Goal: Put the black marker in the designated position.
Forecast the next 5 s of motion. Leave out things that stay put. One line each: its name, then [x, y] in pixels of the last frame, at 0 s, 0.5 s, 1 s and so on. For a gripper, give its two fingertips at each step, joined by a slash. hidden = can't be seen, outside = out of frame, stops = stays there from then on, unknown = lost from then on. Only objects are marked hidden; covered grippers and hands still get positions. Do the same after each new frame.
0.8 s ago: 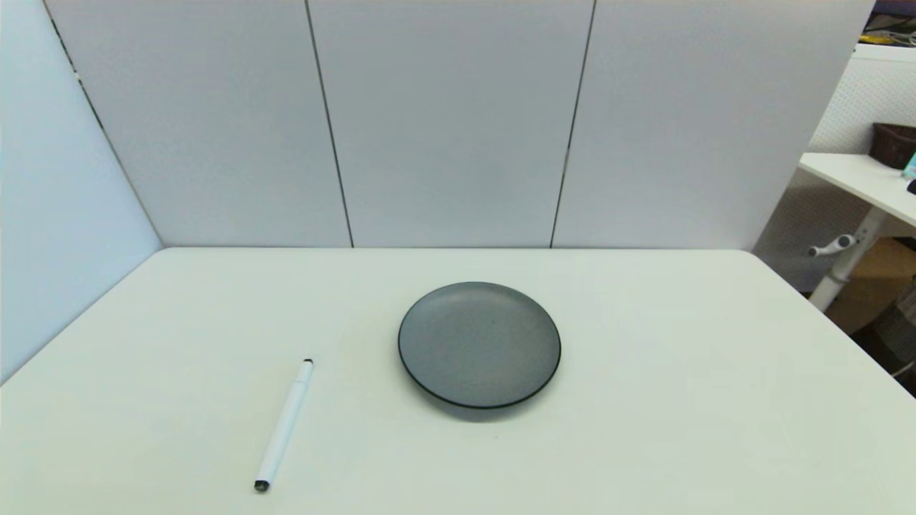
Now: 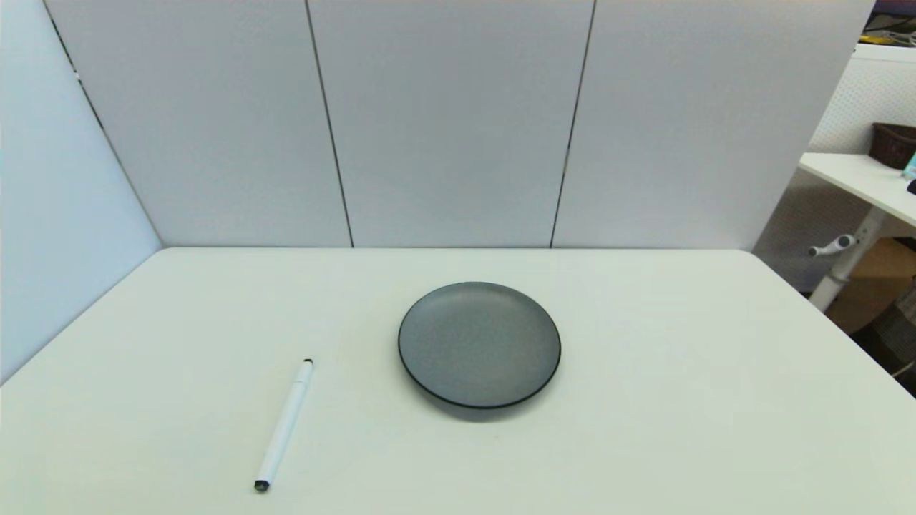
robot's left gripper: outside outside outside/[35, 401] [134, 255]/[224, 271] [207, 353]/[295, 354] [220, 378]/[303, 388] [237, 383]/[317, 394] [239, 396]/[319, 405] [236, 406]/[316, 413] [250, 416]/[302, 422] [276, 418]/[284, 419]

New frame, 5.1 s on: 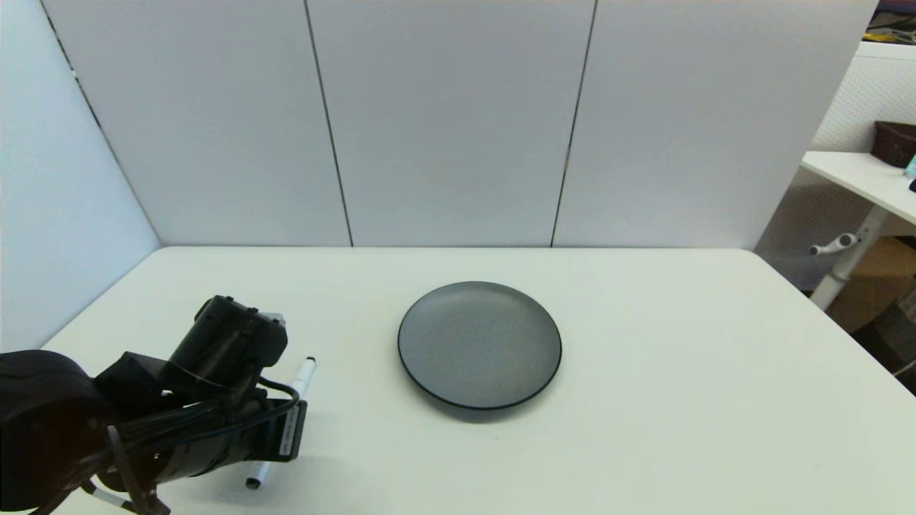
white marker with black ends: [283, 421] [354, 316] [552, 235] hidden hidden hidden hidden [587, 345] stops
robot's left gripper: [280, 414]/[288, 415] [347, 305]/[355, 307] [550, 236]/[561, 239] [651, 319]/[660, 322] [616, 334]/[623, 337] [601, 331]/[608, 332] [581, 328]/[622, 340] [567, 249]/[635, 270] [226, 91]/[309, 136] [37, 425]/[136, 461] outside

